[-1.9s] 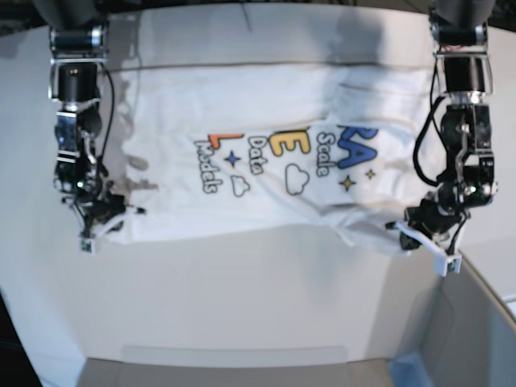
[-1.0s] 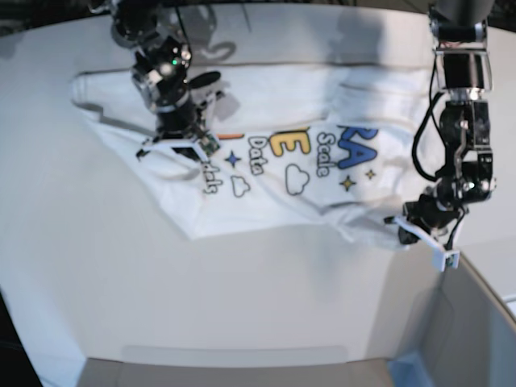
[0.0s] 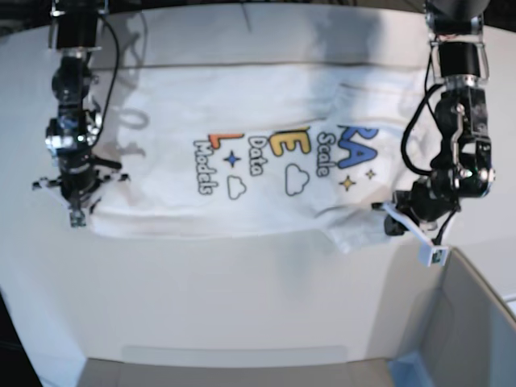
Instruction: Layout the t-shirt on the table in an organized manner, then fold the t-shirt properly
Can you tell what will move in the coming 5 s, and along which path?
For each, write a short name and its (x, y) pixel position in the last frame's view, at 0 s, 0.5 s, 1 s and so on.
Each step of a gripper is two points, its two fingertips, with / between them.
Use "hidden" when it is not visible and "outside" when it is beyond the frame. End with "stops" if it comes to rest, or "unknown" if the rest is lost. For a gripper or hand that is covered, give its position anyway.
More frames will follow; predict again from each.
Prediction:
white printed t-shirt: (256, 150) (257, 145) (258, 135) (256, 127) (256, 122) (257, 119) (260, 115) (259, 111) (255, 106) stops
robot's left gripper: (381, 224)/(380, 224) (404, 218)/(403, 218) (429, 189)/(427, 189) (420, 157)/(419, 157) (430, 139)/(428, 139) (419, 130)/(418, 130) (417, 109)/(416, 109) (415, 97)/(414, 97) (413, 89)/(412, 89) (416, 84)/(409, 85) (434, 89)/(428, 92)
robot's right gripper: (83, 213)/(83, 213) (75, 216)/(74, 216) (83, 199)/(82, 199) (69, 183)/(68, 183) (74, 165)/(73, 165) (70, 149)/(70, 149) (75, 120)/(74, 120) (53, 128)/(52, 128) (56, 109)/(55, 109) (63, 109)/(48, 107) (28, 135)/(12, 129)

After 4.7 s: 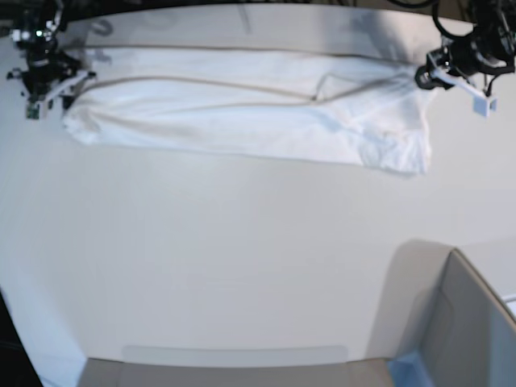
white printed t-shirt: (255, 105) (254, 105) (253, 105) (253, 105) (253, 104) (253, 104) (253, 103) (253, 103) (253, 103) (249, 101) (242, 100)
robot's left gripper: (418, 78)/(412, 80) (431, 89)/(425, 93) (362, 128)/(355, 129) (357, 105)/(350, 107) (358, 105)/(351, 107) (355, 110)/(348, 111) stops
robot's right gripper: (63, 109)/(47, 107) (24, 141)/(7, 136) (118, 155)/(99, 156) (125, 118)/(108, 117) (68, 98)/(53, 93) (84, 136)/(66, 133) (65, 132)/(49, 128) (80, 131)/(64, 129) (89, 133)/(73, 131) (56, 129)/(55, 128) (50, 125)/(49, 125)

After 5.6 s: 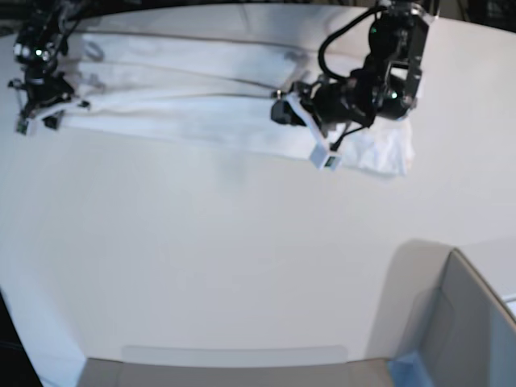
white printed t-shirt: (241, 100) (236, 109) (242, 119) (245, 126) (255, 134) (283, 146) (291, 152) (294, 156) (298, 160) stops
robot's left gripper: (279, 111)/(270, 108) (261, 126)/(257, 126) (275, 137)/(273, 137) (310, 152)/(308, 153) (316, 158)/(314, 158) (355, 178)/(353, 179) (362, 190)/(360, 191) (408, 152)/(405, 153) (421, 165)/(419, 167) (413, 168)/(411, 169) (411, 171)/(409, 172)
robot's right gripper: (50, 126)/(48, 126) (49, 129)/(48, 129) (40, 128)/(35, 125) (39, 125)/(32, 122) (54, 150)/(46, 147) (55, 179)/(36, 172) (138, 166)/(115, 168) (160, 145)/(139, 148) (127, 149)/(107, 151) (129, 154)/(106, 157) (115, 169)/(99, 164)

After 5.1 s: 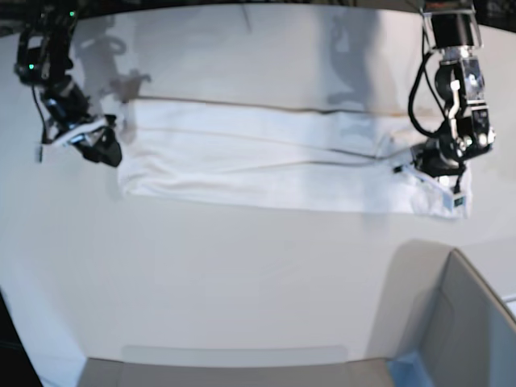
white printed t-shirt: (298, 158) (298, 158) (301, 158) (283, 158) (270, 159) (271, 161) (283, 161) (289, 161) stops
robot's left gripper: (411, 169)/(408, 169) (410, 166)/(407, 166) (409, 165)/(406, 165) (409, 160)/(406, 160) (406, 153)/(403, 154) (406, 148)/(403, 149) (418, 138)/(416, 138) stops
robot's right gripper: (112, 165)/(97, 160) (107, 161)/(94, 154) (148, 160)/(136, 153) (141, 159)/(139, 158) (75, 166)/(73, 165) (130, 185)/(128, 185) (199, 193)/(196, 193) (219, 191)/(217, 192) (232, 185)/(230, 186) (253, 172)/(242, 177) (249, 204)/(224, 214)

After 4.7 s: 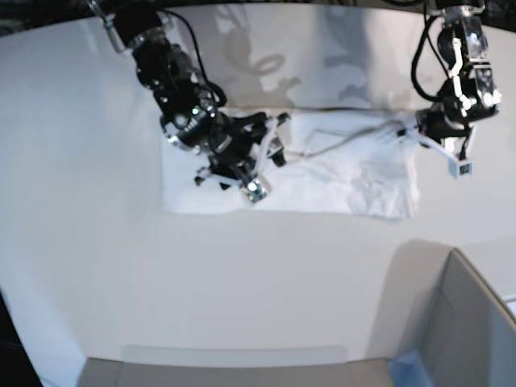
white printed t-shirt: (290, 161) (290, 161) (290, 161) (302, 157) (312, 152) (306, 153) (287, 158) (272, 162) (271, 162) (270, 162) (265, 163)
robot's left gripper: (416, 137)/(413, 138) (411, 133)/(408, 133) (404, 132)/(401, 132) (404, 131)/(402, 131) (411, 144)/(398, 145) (423, 163)/(403, 166) (413, 165)/(393, 168) (392, 173)/(375, 174) (375, 174)/(358, 174) (379, 174)/(361, 173) (340, 172)/(329, 169)
robot's right gripper: (275, 167)/(253, 180) (198, 197)/(174, 200) (202, 184)/(180, 187) (231, 175)/(208, 179) (271, 160)/(249, 170) (231, 154)/(208, 158) (171, 168)/(149, 169) stops

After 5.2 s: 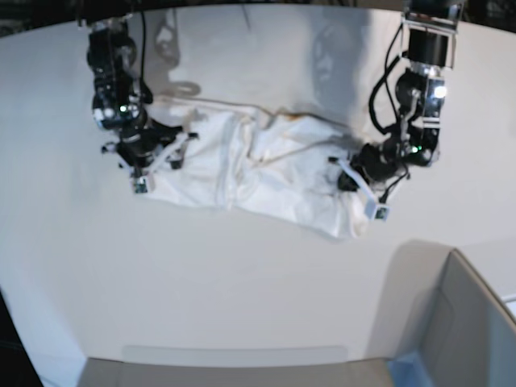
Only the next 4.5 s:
white printed t-shirt: (261, 164) (283, 165) (284, 165) (258, 165) (238, 164) (234, 162) (234, 162) (232, 159) (230, 154) (230, 154)
robot's left gripper: (337, 165)/(335, 164) (395, 179)/(393, 179) (369, 184)/(366, 183) (306, 180)/(304, 178) (247, 176)/(244, 175) (214, 167)/(211, 165) (215, 167)/(212, 166) (215, 176)/(195, 165) (238, 176)/(222, 168) (216, 134)/(210, 131)
robot's right gripper: (172, 165)/(150, 165) (176, 185)/(153, 187) (175, 174)/(152, 176) (139, 164)/(117, 160) (139, 151)/(118, 147) (140, 151)/(119, 147) (145, 147)/(124, 143) (129, 149)/(109, 143) (112, 150)/(93, 143) (86, 165)/(68, 155)

